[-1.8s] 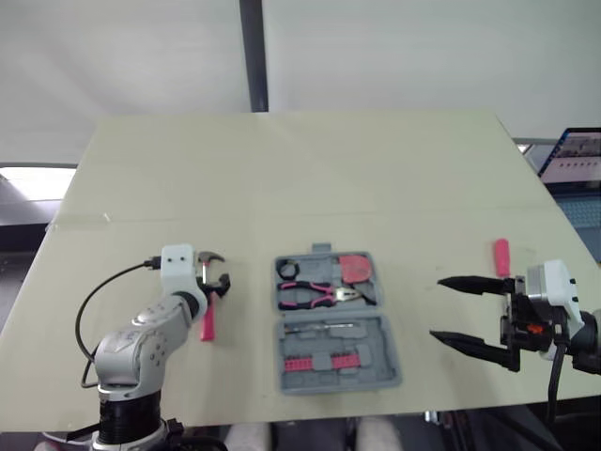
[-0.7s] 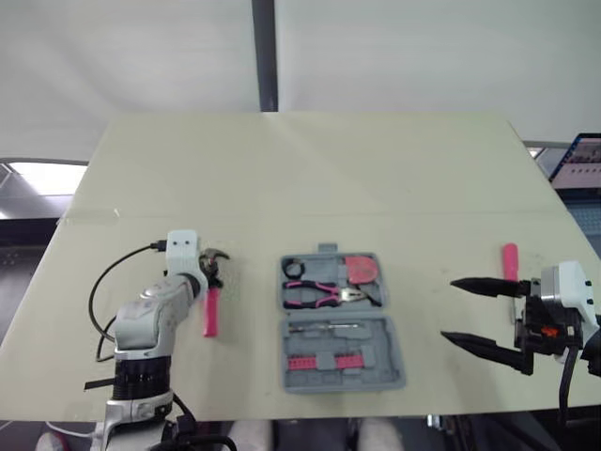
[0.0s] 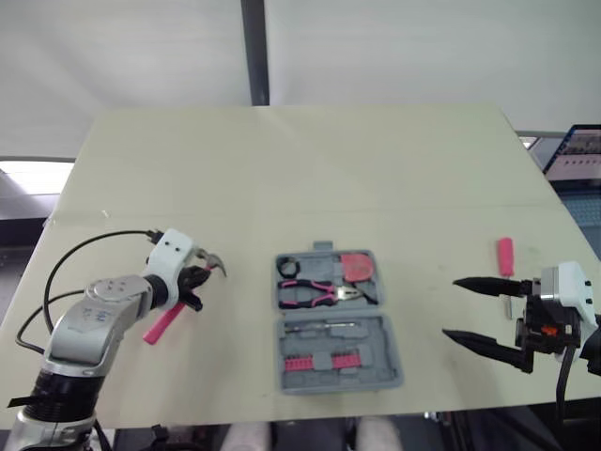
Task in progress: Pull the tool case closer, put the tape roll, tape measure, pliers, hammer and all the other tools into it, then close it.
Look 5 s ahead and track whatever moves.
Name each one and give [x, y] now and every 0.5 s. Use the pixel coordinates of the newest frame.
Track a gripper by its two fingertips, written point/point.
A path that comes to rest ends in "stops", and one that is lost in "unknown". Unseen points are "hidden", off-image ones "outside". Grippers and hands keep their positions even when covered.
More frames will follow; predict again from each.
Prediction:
pink-handled claw hammer: [185, 299] [228, 302] [271, 305] [304, 312] [324, 327] [333, 336] [336, 341] stops
left gripper: [195, 276]/[204, 281] [242, 288]/[247, 293] [288, 299]/[290, 305] [323, 311]/[324, 318] [342, 324]/[342, 330] [352, 332]/[352, 338] [356, 336]/[356, 343] [359, 335]/[361, 348] [362, 333]/[365, 353] [388, 291]/[392, 299] [366, 310]/[368, 316]
right gripper: [453, 282]/[442, 330] [452, 285]/[442, 333] [451, 288]/[442, 336] [453, 294]/[444, 342] [460, 302]/[451, 350] [469, 309]/[460, 358] [478, 316]/[469, 366] [479, 316]/[470, 366] [477, 315]/[468, 365] [475, 310]/[466, 359] [476, 309]/[466, 357]

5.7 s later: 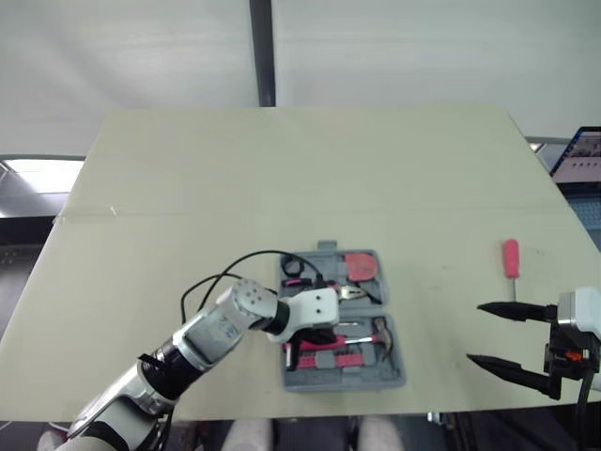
left gripper: [334, 336]/[335, 341] [336, 338]/[336, 343] [338, 345]/[339, 350] [342, 350]/[343, 355] [339, 341]/[340, 346] [336, 335]/[336, 340] [331, 282]/[332, 287] [254, 300]/[258, 308] [201, 342]/[218, 372] [206, 341]/[227, 387] [245, 323]/[262, 378]
right gripper: [477, 306]/[467, 354] [481, 306]/[470, 354] [485, 306]/[473, 354] [486, 304]/[474, 352] [482, 301]/[471, 348] [480, 301]/[469, 349] [474, 302]/[464, 350] [461, 306]/[452, 351] [458, 322]/[448, 366] [459, 319]/[444, 357] [486, 298]/[454, 320]

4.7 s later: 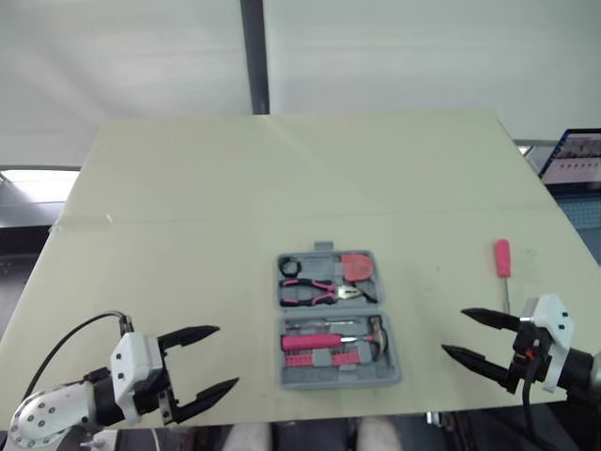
pink-handled screwdriver: [504, 271] [502, 269] [502, 269] [502, 268] [499, 267] [481, 270] [416, 305] [354, 345] [333, 364] [328, 369] [323, 370]
left gripper: [221, 328]/[239, 378] [253, 318]/[269, 374] [250, 306]/[270, 357] [251, 307]/[274, 357] [249, 310]/[273, 360] [226, 320]/[250, 368] [215, 336]/[235, 386] [209, 361]/[218, 422] [203, 378]/[202, 444] [204, 382]/[200, 449] [207, 385]/[204, 449]
right gripper: [460, 311]/[441, 346] [501, 291]/[465, 303] [521, 278]/[492, 272] [512, 271]/[482, 267] [505, 267]/[487, 266] [482, 267]/[474, 270] [413, 300]/[409, 308] [356, 341]/[353, 351] [337, 359]/[335, 370] [330, 364]/[329, 374] [324, 365]/[324, 375]

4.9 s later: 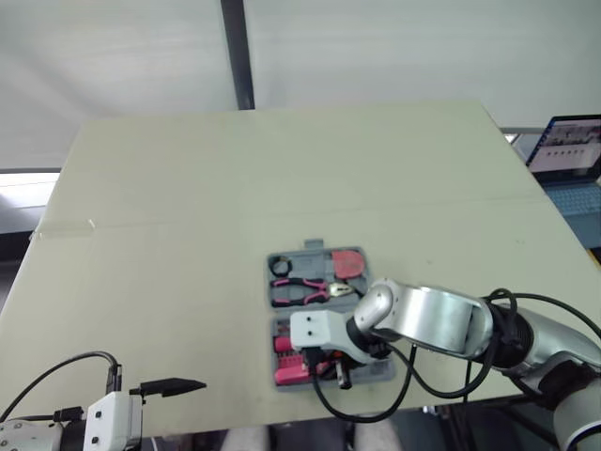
left gripper: [207, 385]/[204, 449] [209, 382]/[207, 449] [211, 379]/[209, 448] [213, 374]/[212, 442] [216, 373]/[216, 442] [216, 376]/[215, 444] [213, 378]/[212, 447] [210, 379]/[210, 448] [209, 366]/[215, 426] [208, 345]/[224, 393] [196, 337]/[219, 375]
right gripper: [324, 365]/[324, 375] [323, 365]/[323, 377] [325, 365]/[326, 376] [320, 362]/[322, 368] [321, 367]/[323, 372] [321, 368]/[323, 372] [319, 369]/[321, 374] [319, 369]/[320, 374] [349, 354]/[346, 365] [395, 332]/[386, 351] [440, 323]/[424, 348]

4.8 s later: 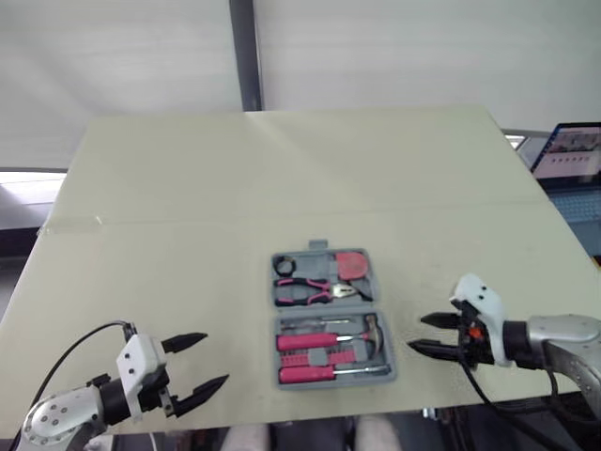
pink-handled claw hammer: [330, 339] [330, 339] [330, 339] [330, 339] [330, 339] [330, 339] [327, 341] [332, 355] [333, 360] [333, 362] [332, 365]
pink-handled screwdriver: [326, 373] [326, 373] [326, 373] [326, 373] [326, 373] [326, 373] [323, 375] [329, 392] [330, 398] [329, 401] [329, 403]
grey plastic tool case: [332, 320] [332, 320] [332, 320] [331, 320] [330, 320] [330, 320] [328, 322] [334, 335] [335, 340] stops
left gripper: [208, 335]/[229, 375] [183, 339]/[208, 376] [220, 325]/[230, 340] [253, 313]/[254, 316] [271, 309]/[272, 312] [277, 309]/[278, 312] [278, 311]/[279, 314] [282, 325]/[283, 328] [280, 334]/[280, 337] [275, 340]/[275, 344] [270, 346]/[270, 350]
right gripper: [420, 319]/[407, 344] [463, 328]/[443, 353] [430, 315]/[423, 326] [404, 304]/[404, 307] [393, 298]/[393, 300] [384, 297]/[384, 300] [372, 306]/[372, 309] [375, 319]/[375, 322] [383, 314]/[383, 317] [390, 304]/[391, 306] [398, 293]/[398, 296]

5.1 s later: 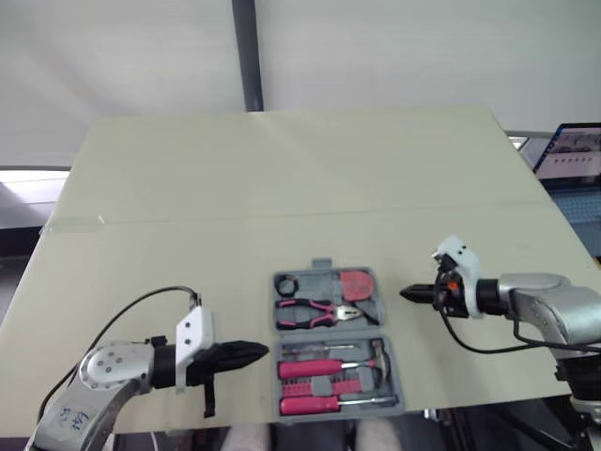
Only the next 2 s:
left gripper: [269, 348]/[269, 351] [279, 362]/[279, 366] [290, 377]/[290, 381] [297, 387]/[297, 391] [289, 378]/[289, 381]
right gripper: [399, 291]/[400, 294] [382, 285]/[381, 288] [364, 278]/[361, 282] [352, 272]/[347, 278] [362, 270]/[354, 285]

